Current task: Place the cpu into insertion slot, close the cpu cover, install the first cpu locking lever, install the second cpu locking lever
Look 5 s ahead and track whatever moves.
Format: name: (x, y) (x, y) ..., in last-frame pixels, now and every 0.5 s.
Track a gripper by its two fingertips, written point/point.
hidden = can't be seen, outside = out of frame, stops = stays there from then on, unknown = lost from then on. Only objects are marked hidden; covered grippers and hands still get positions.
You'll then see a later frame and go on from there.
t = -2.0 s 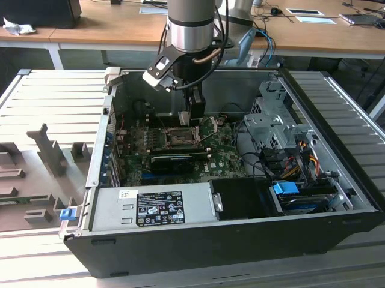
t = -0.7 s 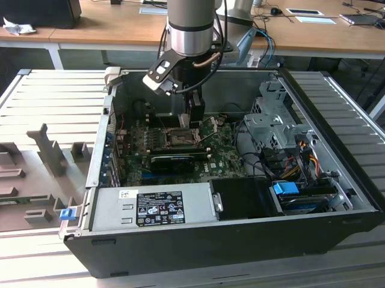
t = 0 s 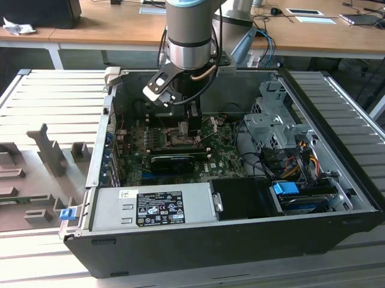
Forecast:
silver CPU chip: (185, 128) (183, 131) (181, 133) (181, 133) stops
gripper: (195, 138)/(192, 125) (189, 142)/(187, 129) (189, 145)/(187, 132) (189, 145)/(186, 133) (188, 146)/(186, 133) (186, 146)/(184, 133) (185, 146)/(184, 134) stops

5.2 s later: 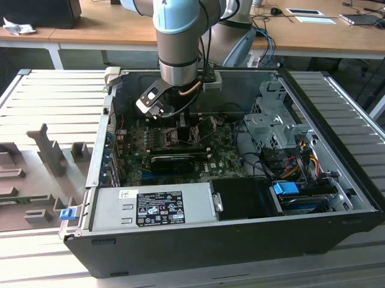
gripper: (185, 149)/(183, 135) (185, 147)/(183, 133) (185, 143)/(184, 137) (184, 139)/(184, 139) (184, 139)/(184, 139) (184, 138)/(184, 138) (185, 137)/(185, 137) (186, 137)/(186, 136) (186, 133)/(186, 133) (187, 131)/(187, 131) (188, 127)/(188, 127)

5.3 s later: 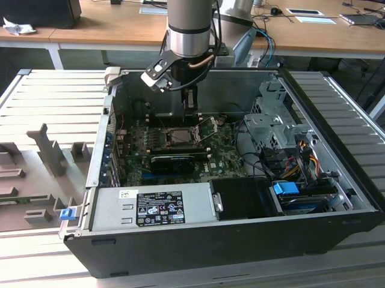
gripper: (190, 127)/(190, 127) (190, 125)/(190, 125) (197, 124)/(196, 124) (208, 124)/(208, 124) (213, 124)/(213, 123) (216, 123)/(216, 123) (220, 124)/(220, 123) (225, 125)/(224, 125) (227, 126)/(227, 126) (227, 129)/(227, 129) (223, 129)/(223, 129)

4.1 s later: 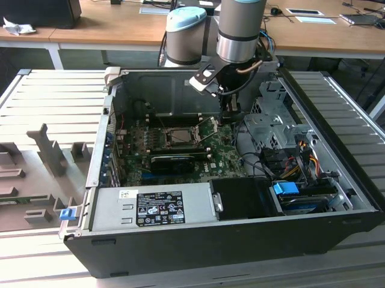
metal CPU socket cover: (206, 128) (206, 128) (205, 127) (203, 127) (202, 126) (199, 125) (196, 125) (193, 125) (188, 130) (183, 134) (181, 136)
gripper: (227, 127)/(227, 127) (227, 129)/(227, 129) (223, 129)/(223, 129) (220, 129)/(219, 129) (215, 129)/(215, 129) (209, 129)/(209, 129) (206, 130)/(206, 129) (203, 130)/(203, 130) (202, 130)/(202, 130) stops

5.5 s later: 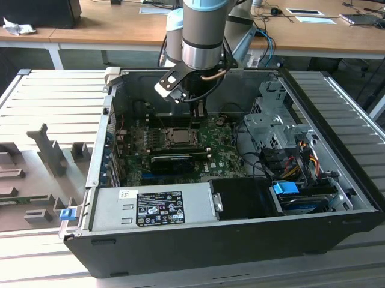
gripper: (197, 132)/(197, 132) (193, 134)/(193, 134) (192, 135)/(191, 135) (190, 136)/(190, 136) (187, 137)/(187, 137) (182, 139)/(181, 139) (178, 142)/(178, 142) (177, 143)/(177, 143) (177, 143)/(177, 142) (178, 139)/(178, 139) (181, 139)/(181, 139)

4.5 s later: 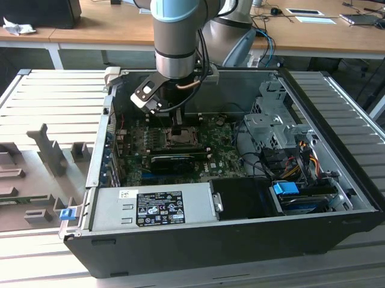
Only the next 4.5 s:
gripper: (178, 139)/(178, 139) (181, 139)/(181, 139) (184, 139)/(183, 139) (184, 139)/(184, 139) (184, 138)/(184, 138) (184, 137)/(184, 137) (184, 137)/(184, 137) (184, 135)/(184, 134) (185, 133)/(185, 133) (185, 131)/(185, 131)

